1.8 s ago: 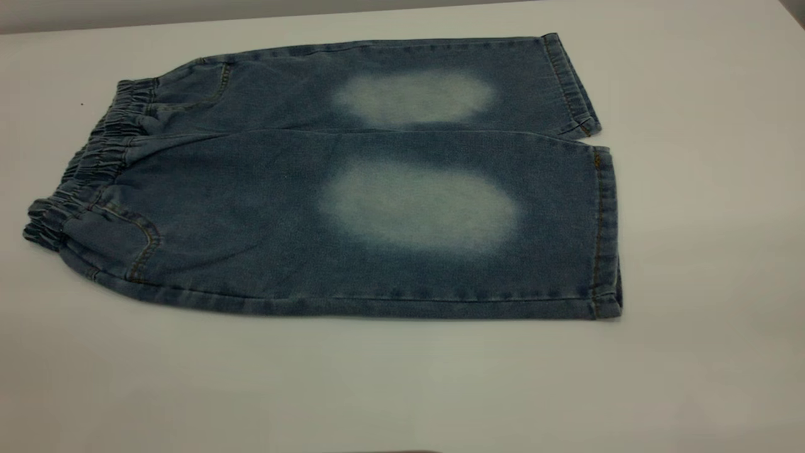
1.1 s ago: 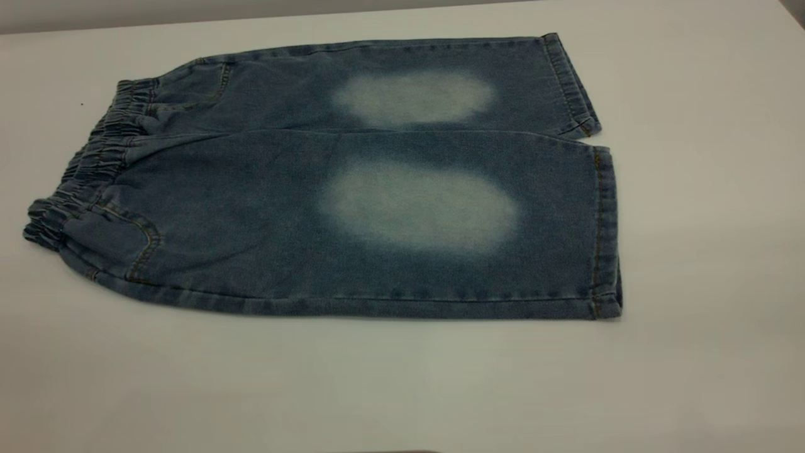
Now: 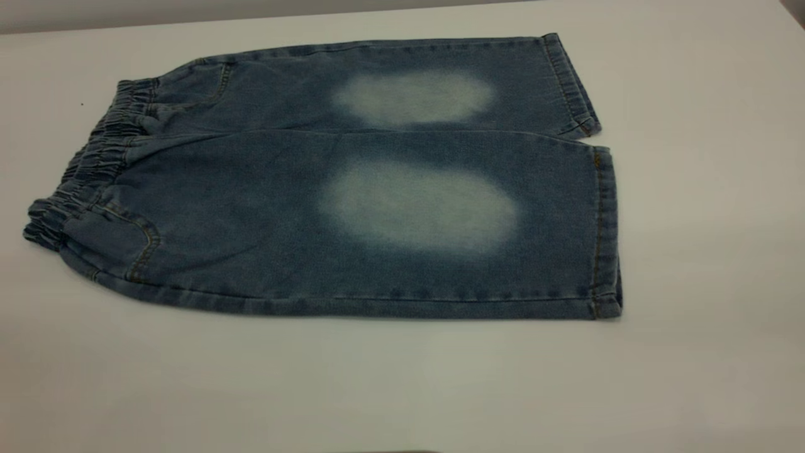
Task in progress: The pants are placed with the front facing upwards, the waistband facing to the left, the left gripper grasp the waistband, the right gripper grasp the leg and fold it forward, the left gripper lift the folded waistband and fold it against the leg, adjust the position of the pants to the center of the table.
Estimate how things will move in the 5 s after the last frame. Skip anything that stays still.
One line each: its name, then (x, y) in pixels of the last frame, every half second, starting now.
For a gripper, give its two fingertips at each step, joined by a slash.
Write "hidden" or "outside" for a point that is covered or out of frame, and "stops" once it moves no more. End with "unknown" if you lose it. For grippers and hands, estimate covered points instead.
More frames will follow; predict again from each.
robot's left gripper: outside outside outside/(7, 36) outside outside/(15, 134) outside (4, 218)/(47, 193) (8, 226)/(52, 201) (13, 239)/(43, 223) (36, 216)/(42, 213) (54, 200)/(60, 198)

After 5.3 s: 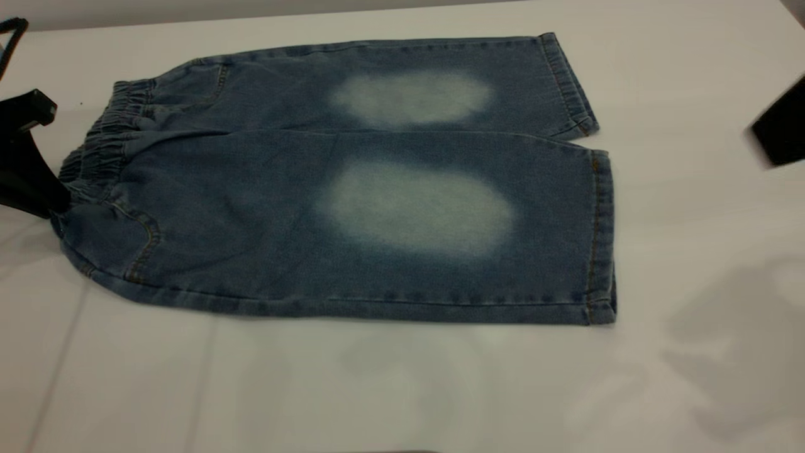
blue denim pants: (342, 182) (342, 182) (342, 182) (342, 182) (342, 182) (341, 178) (322, 164) (322, 160) (321, 156) (321, 152) (328, 126)
robot's left gripper: (54, 201)/(60, 198) (55, 201)/(60, 198) (55, 201)/(60, 198) (55, 201)/(61, 198) (55, 200)/(61, 198) (56, 198)/(61, 196) (57, 180)/(62, 178) (57, 178)/(62, 176) (59, 177)/(64, 175) (65, 143)/(70, 141) (68, 75)/(73, 72)
robot's right gripper: (755, 153)/(797, 140) (596, 268)/(631, 241) (562, 307)/(596, 282) (581, 311)/(617, 289) (590, 314)/(618, 296) (591, 285)/(594, 283) (545, 175)/(548, 173) (543, 172)/(546, 171) (548, 169)/(551, 168) (547, 151)/(550, 150) (571, 19)/(574, 19)

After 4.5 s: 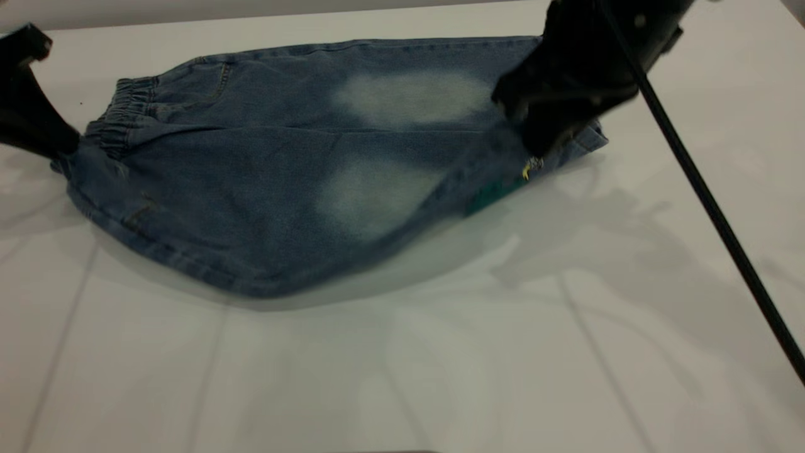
blue denim pants: (321, 152) (329, 125) (336, 98) (336, 82) (338, 79) stops
robot's left gripper: (65, 141)/(70, 139) (69, 71)/(73, 68) outside outside (79, 39)/(83, 35) (103, 38)/(110, 33) (97, 13)/outside (55, 4)/outside (43, 42)/(84, 28) (79, 58)/(115, 42) (101, 68)/(134, 48)
robot's right gripper: (547, 148)/(549, 147) (573, 15)/(576, 14) outside (585, 6)/(587, 5) (580, 11)/(582, 11) (579, 23)/(585, 22) (554, 46)/(606, 42) (531, 23)/(579, 20) (483, 21)/(532, 16) (482, 28)/(530, 22) (481, 29)/(530, 24)

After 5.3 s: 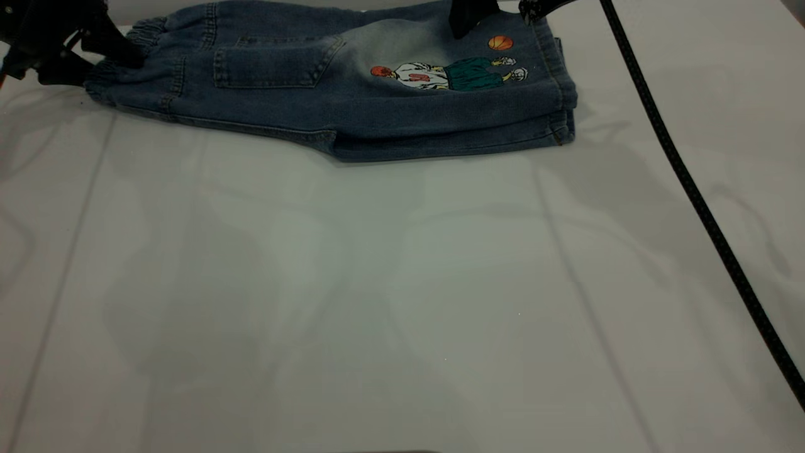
blue denim pants: (342, 79) (348, 79) (375, 79) (398, 83) (421, 86) (443, 89) (462, 91) (479, 92) stops
robot's left gripper: (111, 66)/(136, 50) (130, 62)/(133, 61) (151, 34)/(154, 33) outside outside outside outside outside outside outside outside/(501, 8)
robot's right gripper: (481, 28)/(529, 23) outside (417, 52)/(459, 43) (423, 100)/(460, 91) (414, 106)/(451, 98) outside outside outside outside outside outside

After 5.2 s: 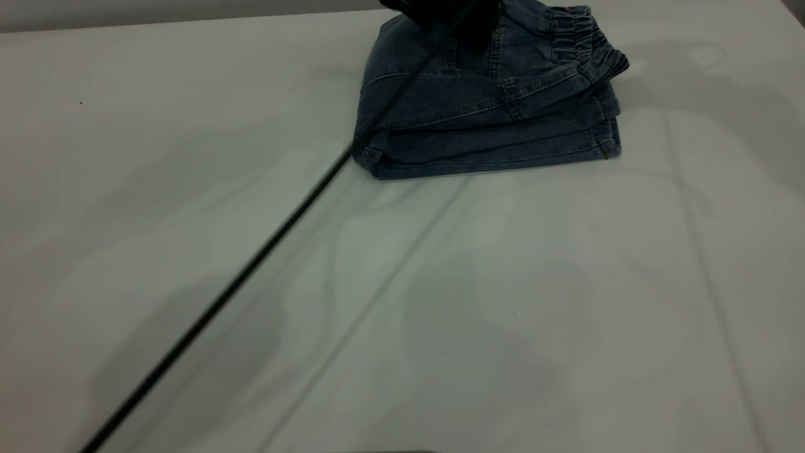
blue denim pants: (484, 92) (483, 92) (450, 123) (437, 134) (424, 146) (411, 157) stops
robot's left gripper: (467, 5)/(509, 23) (468, 54)/(503, 70) (433, 92)/(467, 111) (391, 127)/(425, 149) outside outside outside outside outside outside outside

